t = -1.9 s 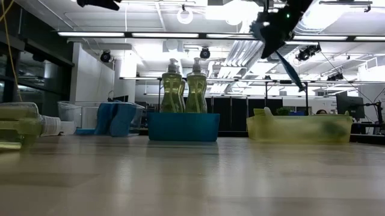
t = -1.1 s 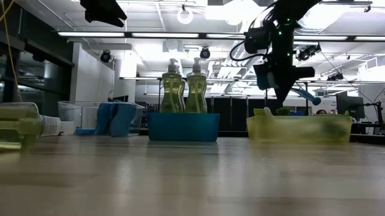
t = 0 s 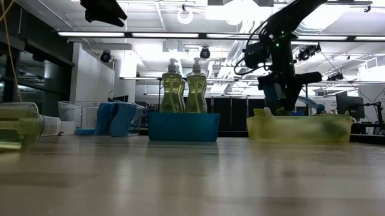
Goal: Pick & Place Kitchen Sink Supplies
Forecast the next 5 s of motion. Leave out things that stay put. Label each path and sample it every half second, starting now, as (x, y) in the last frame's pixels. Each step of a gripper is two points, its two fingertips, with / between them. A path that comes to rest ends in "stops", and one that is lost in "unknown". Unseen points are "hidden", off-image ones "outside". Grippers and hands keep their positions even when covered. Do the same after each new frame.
blue dish brush: (291, 98) (296, 116) (296, 116) (297, 117) (297, 117) (290, 114) (283, 112) (280, 114) (282, 122) (283, 125) (283, 125)
robot's left gripper: (122, 19)/(125, 11) (122, 19)/(125, 12) (122, 19)/(124, 12) (122, 19)/(124, 11) (119, 22)/(121, 14) (119, 22)/(121, 14) (119, 22)/(121, 14) (117, 23)/(120, 16) (99, 39)/(103, 29) (76, 39)/(78, 25) (52, 39)/(52, 23)
robot's right gripper: (292, 112)/(290, 112) (301, 111)/(296, 111) (299, 106)/(294, 103) (311, 107)/(301, 108) (304, 121)/(295, 119) (299, 119)/(297, 119) (283, 110)/(282, 110) (285, 113)/(278, 110) (278, 89)/(276, 85) (273, 53)/(274, 57) (265, 37)/(265, 45)

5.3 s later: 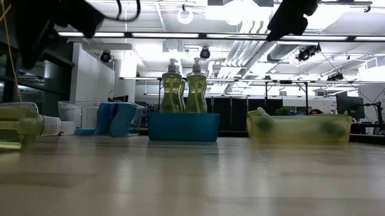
yellow dish soap bottle: (22, 126) (22, 126) (22, 126) (20, 126) (20, 126) (18, 126) (15, 126) (23, 122) (74, 99) (124, 77) (158, 72)
robot's left gripper: (29, 55)/(28, 37) outside (27, 99)/(34, 80) (6, 119)/(7, 107) outside (8, 133)/(6, 124) outside outside (51, 102)/(41, 95) (155, 52)/(157, 43) (187, 26)/(193, 23)
robot's right gripper: (267, 31)/(266, 41) (268, 30)/(267, 40) (268, 30)/(267, 40) (269, 30)/(267, 41) (270, 31)/(268, 41) (269, 31)/(268, 41) (269, 31)/(268, 42) (269, 31)/(268, 42) (269, 31)/(268, 41) (281, 43)/(284, 50) (291, 30)/(295, 39)

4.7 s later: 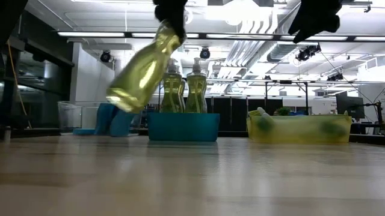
yellow dish soap bottle: (144, 68) (168, 74) (186, 81) (184, 93) (183, 99) stops
robot's left gripper: (173, 37)/(176, 31) (190, 28)/(198, 27) (185, 38)/(196, 40) (179, 53)/(191, 56) (179, 64)/(191, 68) (177, 66)/(197, 71) (177, 58)/(194, 61) (173, 30)/(189, 31) outside (112, 10)/outside (110, 28)/outside
robot's right gripper: (288, 37)/(292, 45) (291, 31)/(295, 40) (291, 31)/(295, 40) (291, 30)/(295, 40) (291, 30)/(295, 40) (292, 30)/(295, 39) (293, 29)/(297, 39) (312, 25)/(314, 37) (315, 16)/(317, 27) (294, 17)/(291, 33) (294, 24)/(289, 41)

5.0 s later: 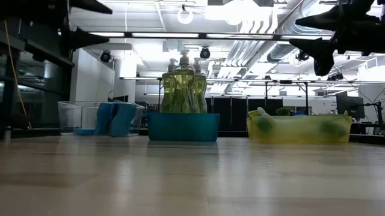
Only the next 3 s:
robot's left gripper: (110, 28)/outside (103, 41)/(103, 13) (103, 47)/(100, 18) (111, 59)/(108, 36) (108, 47)/(102, 25) (108, 52)/(103, 28) (107, 59)/(103, 36)
robot's right gripper: (294, 24)/(289, 41) (290, 33)/(286, 49) (290, 36)/(285, 53) (291, 39)/(285, 55) (292, 37)/(285, 53) (297, 30)/(290, 45) (297, 30)/(290, 45)

